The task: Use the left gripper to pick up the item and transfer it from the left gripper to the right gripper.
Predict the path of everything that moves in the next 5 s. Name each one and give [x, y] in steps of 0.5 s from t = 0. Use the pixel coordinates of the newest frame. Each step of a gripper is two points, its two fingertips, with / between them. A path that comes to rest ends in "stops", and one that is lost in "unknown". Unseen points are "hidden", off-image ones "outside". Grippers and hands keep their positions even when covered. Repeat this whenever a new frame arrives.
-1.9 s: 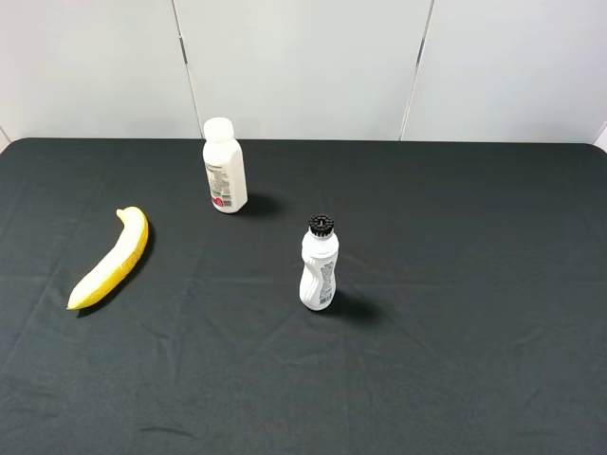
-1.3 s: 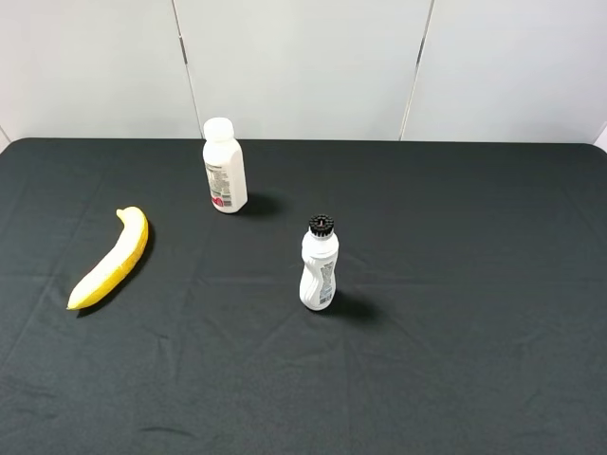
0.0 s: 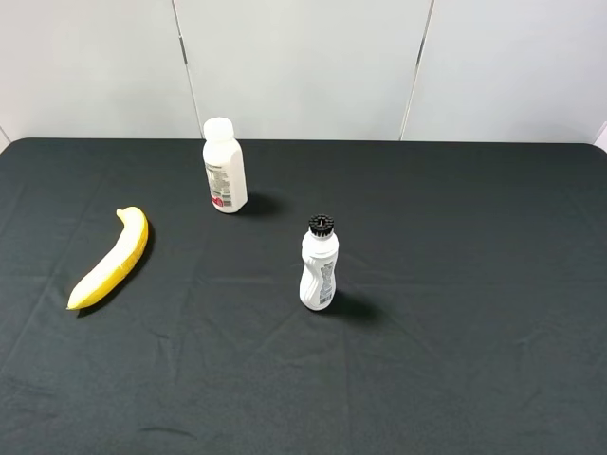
yellow banana: [116, 261] [116, 261] [116, 261] [116, 261] [116, 261] [115, 260] [106, 258] [94, 240] [79, 217] [78, 194] [113, 173]
left gripper: outside outside [0, 229]/[42, 240] [21, 254]/[90, 264] [41, 276]/[118, 283] [61, 291]/[125, 295] [75, 287]/[108, 293] [67, 272]/[94, 279] [52, 253]/[81, 261] [46, 230]/[73, 242] [64, 204]/[87, 223]

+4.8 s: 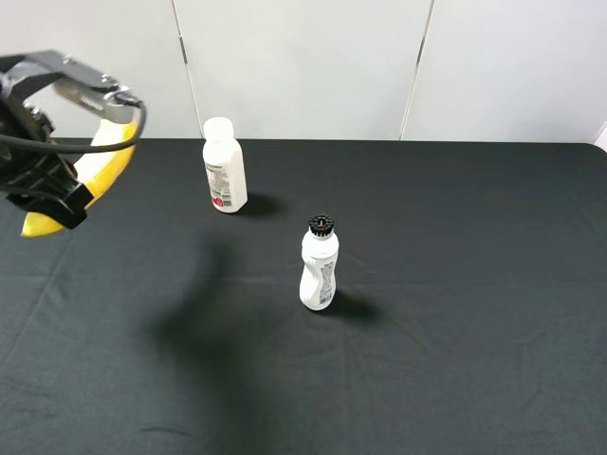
yellow banana: [92, 177] [158, 165] [219, 192] [245, 195] [271, 185] [295, 185] [315, 190] [332, 193] stops
left gripper: [52, 209]/[76, 226] [89, 195]/[111, 217] [139, 203]/[152, 237] [164, 200]/[174, 236] [187, 188]/[194, 224] [209, 188]/[216, 225] [232, 193]/[238, 229] [249, 197]/[255, 233] [250, 196]/[256, 232] [252, 193]/[258, 229] [260, 182]/[270, 237]
right gripper: outside outside outside [537, 166]/[598, 212] [464, 155]/[515, 195] [418, 146]/[461, 184] [390, 139]/[426, 178] [363, 133]/[393, 172] [347, 135]/[378, 167] [356, 140]/[375, 162] [359, 144]/[373, 162]

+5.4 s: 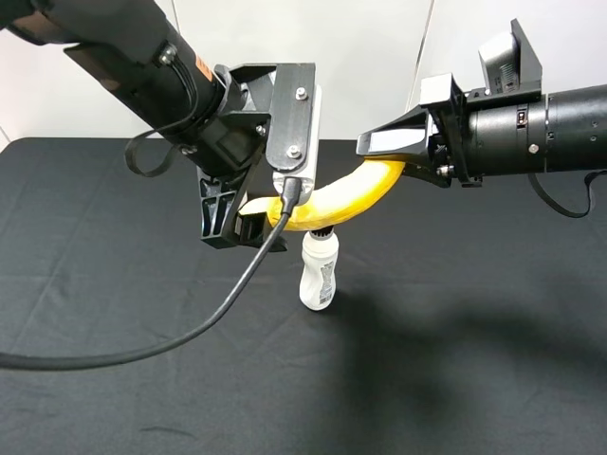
yellow banana: [334, 199] [333, 198] [332, 197] [330, 196] [330, 196] [330, 196] [339, 190] [375, 163] [412, 136] [450, 174] [489, 211]
left gripper: [270, 169]/[284, 248] [197, 138]/[217, 231] [81, 137]/[120, 240] [11, 133]/[59, 233] outside outside outside outside outside outside outside
right gripper: [359, 147]/[373, 165] [359, 146]/[372, 164] [358, 145]/[372, 164] [358, 143]/[371, 163] [358, 143]/[371, 163] [358, 143]/[371, 163] [367, 138]/[380, 158] [405, 116]/[418, 136] [443, 95]/[456, 114] [474, 133]/[488, 151] [505, 172]/[520, 189]

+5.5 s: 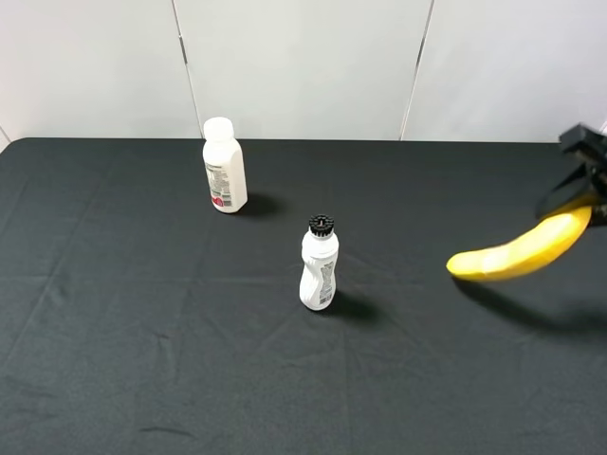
yellow banana: [529, 249] [497, 257] [466, 278] [483, 310] [520, 348] stops
right gripper: [538, 212]/[553, 228] [514, 215]/[529, 232] [485, 235]/[499, 253] [472, 231]/[497, 258] [469, 215]/[512, 256] [490, 190]/[539, 227] [508, 170]/[561, 202] outside outside outside outside

